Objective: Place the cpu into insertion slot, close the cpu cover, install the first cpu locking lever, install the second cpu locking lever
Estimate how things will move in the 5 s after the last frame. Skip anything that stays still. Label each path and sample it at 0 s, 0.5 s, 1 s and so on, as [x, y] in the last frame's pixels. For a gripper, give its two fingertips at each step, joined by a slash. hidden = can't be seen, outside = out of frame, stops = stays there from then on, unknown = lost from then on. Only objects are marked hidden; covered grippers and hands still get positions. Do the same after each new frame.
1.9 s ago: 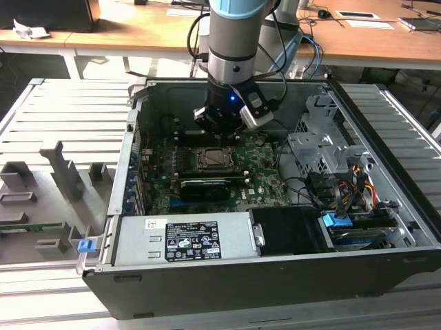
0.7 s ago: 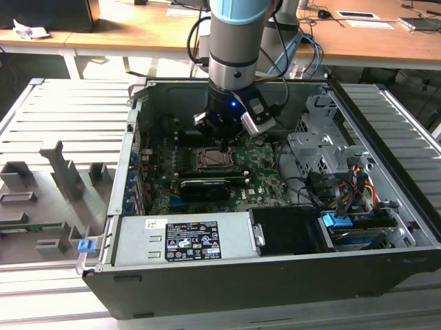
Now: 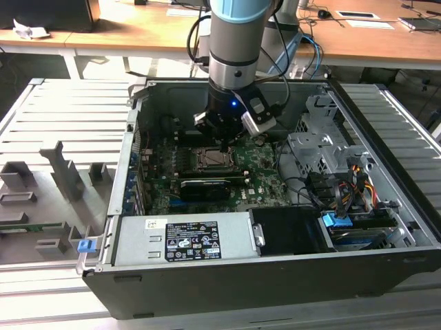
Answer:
gripper: [224, 151]/[223, 151] [224, 153]/[224, 153] [225, 156]/[224, 156] [225, 158]/[224, 158] [225, 159]/[224, 159] [225, 160]/[224, 160] [224, 160]/[224, 160] [223, 160]/[223, 160] [222, 161]/[222, 161] stops

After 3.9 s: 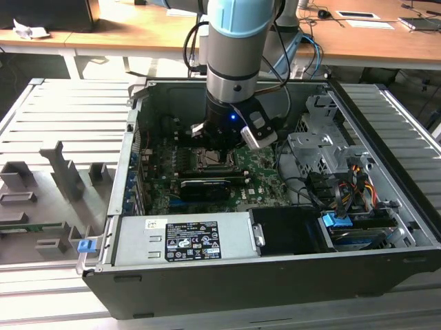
second metal CPU locking lever: [229, 159] [226, 160] [224, 160] [222, 161] [220, 162] [218, 163] [217, 165] [216, 165] stops
gripper: [222, 161]/[222, 161] [222, 160]/[222, 160] [220, 161]/[220, 161] [216, 161]/[215, 161] [210, 162]/[209, 162] [207, 165]/[207, 165] [206, 166]/[206, 166] [204, 167]/[204, 167] [203, 168]/[202, 168] [201, 169]/[201, 169] [200, 171]/[199, 171]

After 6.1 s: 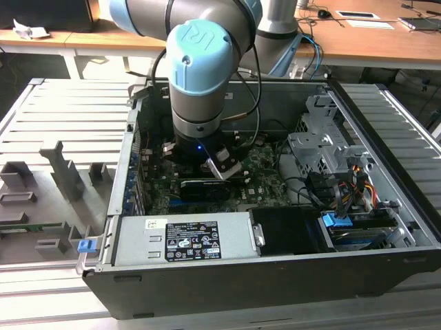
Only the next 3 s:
gripper: [196, 169]/[196, 169] [196, 169]/[195, 169] [195, 168]/[195, 168] [195, 165]/[195, 165] [195, 162]/[194, 162] [195, 159]/[194, 159] [195, 157]/[194, 157]

